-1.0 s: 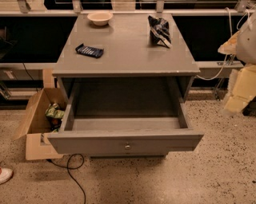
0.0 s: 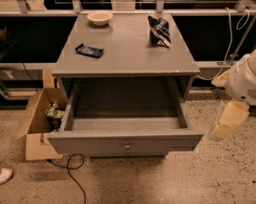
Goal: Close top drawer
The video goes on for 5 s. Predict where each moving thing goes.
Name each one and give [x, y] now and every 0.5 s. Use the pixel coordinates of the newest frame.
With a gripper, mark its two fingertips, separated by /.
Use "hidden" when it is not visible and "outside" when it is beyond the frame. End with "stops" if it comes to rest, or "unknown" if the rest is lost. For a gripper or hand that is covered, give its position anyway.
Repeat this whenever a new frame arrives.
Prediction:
gray top drawer: [126, 115] [126, 115] [126, 115] [126, 115] [126, 115] [126, 113] [126, 110] [126, 107] [126, 104] [126, 99] [126, 96]
robot gripper with yellow fingers: [212, 82]/[212, 138] [207, 98]/[203, 149] [199, 108]/[199, 159] [187, 124]/[191, 166] [174, 144]/[179, 160] [165, 144]/[166, 147] [161, 138]/[163, 142] [160, 134]/[162, 137] [157, 126]/[158, 129] [156, 124]/[157, 127] [153, 118]/[154, 122]

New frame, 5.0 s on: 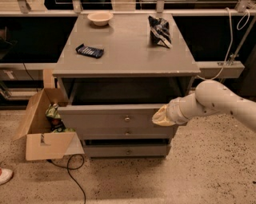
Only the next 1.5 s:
gray top drawer: [126, 96] [126, 93] [126, 90] [126, 89]
robot gripper with yellow fingers: [153, 118]/[154, 122] [150, 114]/[151, 117] [146, 107]/[147, 110] [145, 105]/[146, 108]

